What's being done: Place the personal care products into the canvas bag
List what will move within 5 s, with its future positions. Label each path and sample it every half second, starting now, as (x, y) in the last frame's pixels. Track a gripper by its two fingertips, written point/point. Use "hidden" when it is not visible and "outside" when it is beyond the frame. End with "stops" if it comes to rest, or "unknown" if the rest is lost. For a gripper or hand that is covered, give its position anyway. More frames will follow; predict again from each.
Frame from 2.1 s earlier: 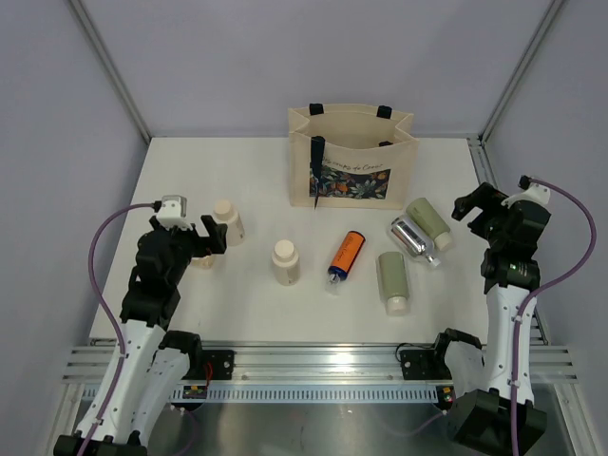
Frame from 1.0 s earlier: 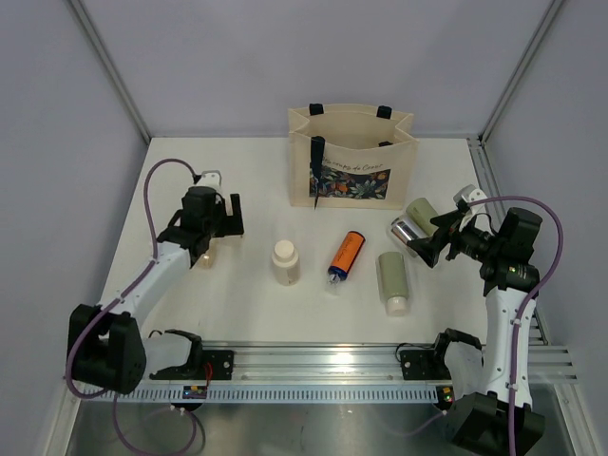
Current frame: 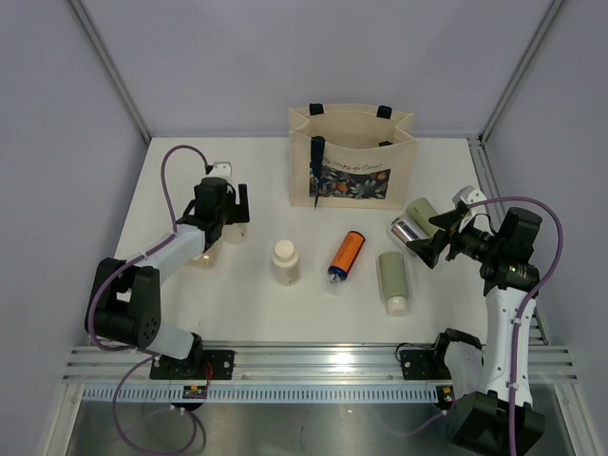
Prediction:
cream bottle: (229, 223) (240, 215) (252, 206) (298, 150) (349, 108) (357, 139) hidden (379, 158) (370, 169) stops
robot's left gripper: (216, 209)/(244, 209) (221, 214)/(243, 212) (237, 204)/(256, 196) (282, 151)/(296, 139) (342, 94)/(359, 84) (353, 139)/(374, 139) (359, 151)/(385, 153) (342, 111)/(374, 117) (245, 180)/(280, 195) (218, 236)/(251, 248) (209, 234)/(244, 244)
robot's right gripper: (408, 242)/(429, 219) (408, 244)/(428, 221) (408, 244)/(428, 221) (407, 244)/(428, 222) (407, 244)/(428, 222) (407, 245)/(428, 223) (408, 245)/(429, 223) (417, 237)/(440, 219) (413, 249)/(436, 232) (404, 250)/(424, 234) (403, 253)/(425, 237)

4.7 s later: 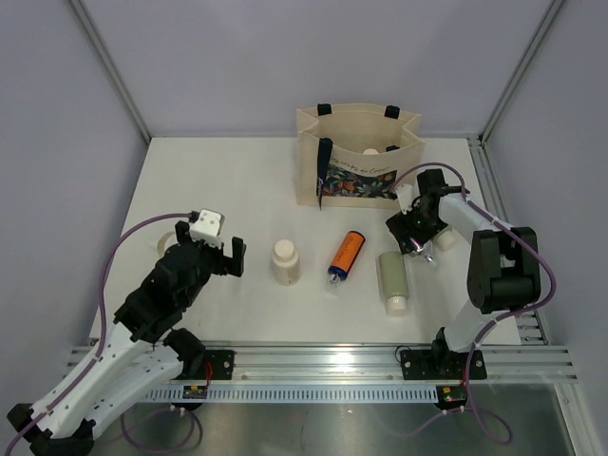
shiny silver bottle: (412, 238) (410, 240) (406, 238) (406, 244) (407, 245) (409, 241) (407, 241) (404, 243) (399, 212) (381, 135) (364, 118)
green bottle with white cap: (393, 282) (391, 283) (380, 285) (381, 285) (387, 285) (388, 285) (385, 285) (384, 286) (383, 285) (389, 284) (392, 283)
robot's left gripper: (209, 235)/(245, 245) (208, 234)/(244, 244) (208, 234)/(244, 244) (208, 234)/(244, 244) (209, 234)/(244, 244) (209, 234)/(244, 244) (209, 234)/(244, 244) (209, 234)/(244, 244) (212, 236)/(247, 247) (219, 238)/(253, 250) (225, 240)/(257, 253)
robot's right gripper: (403, 252)/(425, 236) (401, 252)/(420, 239) (396, 250)/(415, 237) (396, 255)/(414, 243) (399, 259)/(417, 245) (395, 259)/(416, 243) (394, 252)/(410, 240) (388, 252)/(406, 239) (381, 229)/(397, 215) (369, 114)/(390, 97) (337, 143)/(354, 130)

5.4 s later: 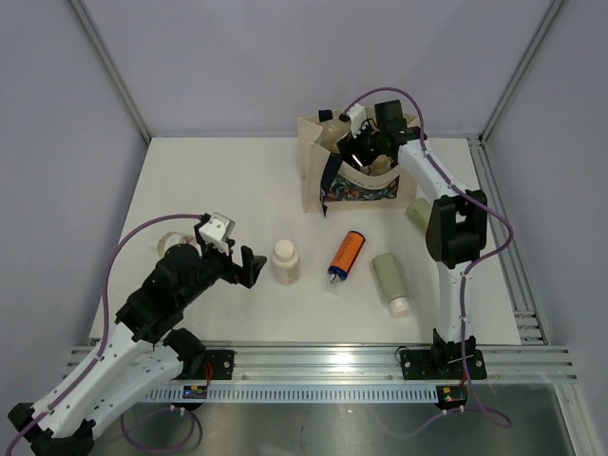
cream bottle: (286, 262) (286, 262) (286, 262) (286, 262) (286, 262) (291, 262) (311, 239) (347, 176) (361, 151) (355, 167) (354, 171)
robot's left gripper: (236, 242)/(266, 257) (250, 254)/(278, 264) (258, 257)/(286, 270) (269, 254)/(297, 271) (278, 246)/(304, 257) (286, 246)/(308, 253) (297, 236)/(314, 233) (338, 148)/(354, 142) (352, 123)/(373, 121) (342, 143)/(366, 147) (333, 112)/(364, 118)
robot's right gripper: (342, 168)/(357, 153) (347, 160)/(366, 140) (370, 145)/(392, 119) (384, 238)/(401, 212) (389, 241)/(406, 215) (392, 238)/(409, 213) (396, 234)/(415, 211) (402, 229)/(423, 208) (407, 226)/(429, 208) (411, 225)/(433, 208) (420, 227)/(443, 212)

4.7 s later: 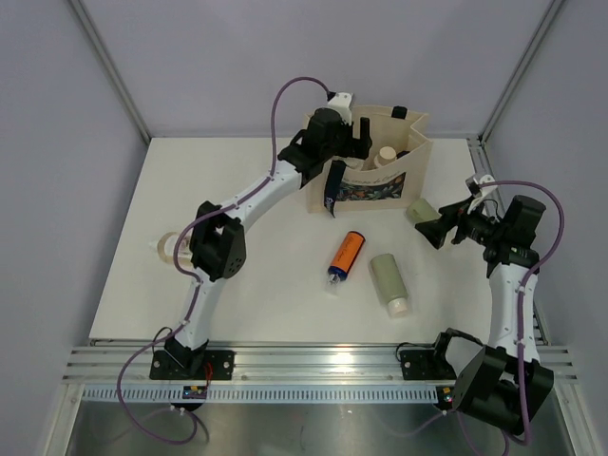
green bottle with white cap: (429, 223) (429, 223) (429, 223) (430, 224) (431, 225) (429, 227) (429, 230) (423, 203) (387, 107) (372, 137) (373, 163)
robot's left gripper: (340, 135)/(369, 141) (304, 99)/(338, 108) (236, 216)/(267, 230) (225, 232)/(256, 245) (223, 232)/(255, 244) (222, 232)/(254, 244) (222, 232)/(254, 244) (222, 232)/(254, 244) (221, 232)/(254, 244) (221, 233)/(254, 246) (221, 239)/(253, 243)
robot's right gripper: (417, 224)/(439, 209) (428, 223)/(453, 210) (426, 224)/(451, 211) (423, 232)/(447, 218) (425, 241)/(447, 226) (422, 248)/(439, 237) (422, 246)/(440, 240) (411, 219)/(426, 211) (373, 122)/(391, 106) (368, 162)/(383, 145) (369, 163)/(388, 142)

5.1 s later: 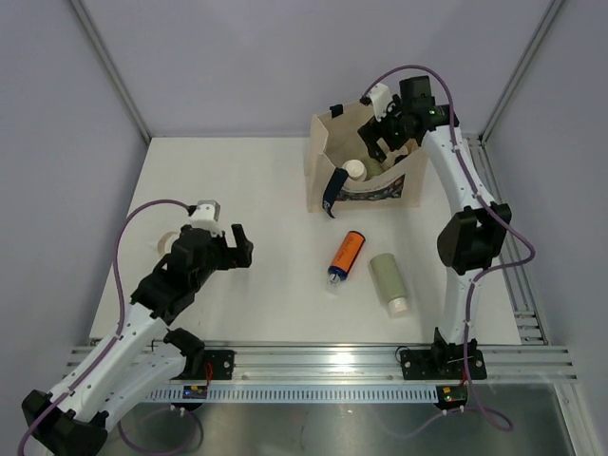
cream bottle: (355, 176) (367, 179) (367, 180) (367, 180) (367, 180) (367, 180) (367, 180) (367, 180) (370, 184) (371, 188) (371, 190)
clear amber soap bottle: (186, 249) (186, 249) (187, 248) (187, 247) (198, 245) (231, 226) (286, 169) (358, 106) (362, 150) (357, 157) (353, 158)
robot's left gripper: (218, 244)/(251, 244) (188, 259)/(209, 231) (187, 270)/(198, 241) (188, 265)/(202, 240) (192, 261)/(209, 242) (229, 238)/(240, 224) (284, 177)/(295, 174) (355, 106)/(376, 112) (347, 149)/(369, 160) (345, 131)/(373, 144) (316, 110)/(349, 126)
robot's right gripper: (371, 155)/(392, 133) (390, 159)/(419, 133) (390, 234)/(411, 216) (399, 225)/(420, 206) (405, 223)/(426, 205) (408, 222)/(429, 205) (409, 221)/(430, 205) (412, 220)/(433, 204) (413, 219)/(435, 204) (413, 220)/(435, 204) (410, 236)/(430, 214)

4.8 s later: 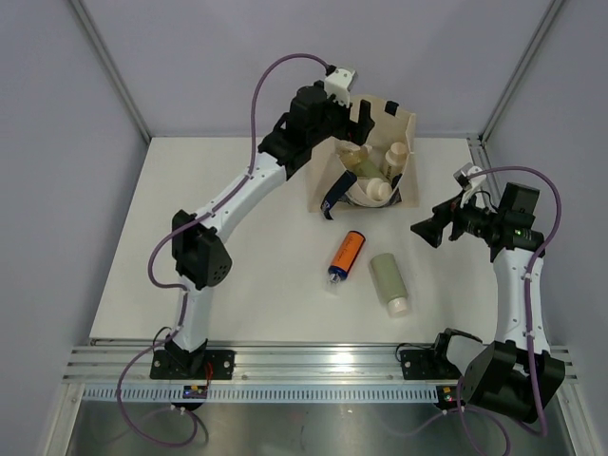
green bottle with white cap: (389, 284) (389, 284) (384, 285) (387, 285) (392, 285) (380, 270) (368, 183) (367, 152) (369, 169) stops
robot's left gripper: (342, 109)/(372, 122) (257, 171)/(290, 187) (215, 225)/(250, 237) (214, 233)/(248, 245) (213, 233)/(248, 245) (229, 235)/(260, 253) (250, 245)/(276, 265) (261, 250)/(287, 267) (299, 250)/(324, 269) (325, 246)/(349, 264) (333, 250)/(354, 265)
robot's right gripper: (412, 226)/(433, 209) (395, 270)/(411, 242) (380, 296)/(394, 269) (371, 293)/(384, 271) (379, 294)/(388, 272) (371, 290)/(379, 267) (351, 182)/(367, 160) (353, 146)/(372, 132) (360, 158)/(384, 140) (409, 169)/(434, 149) (420, 225)/(439, 210)

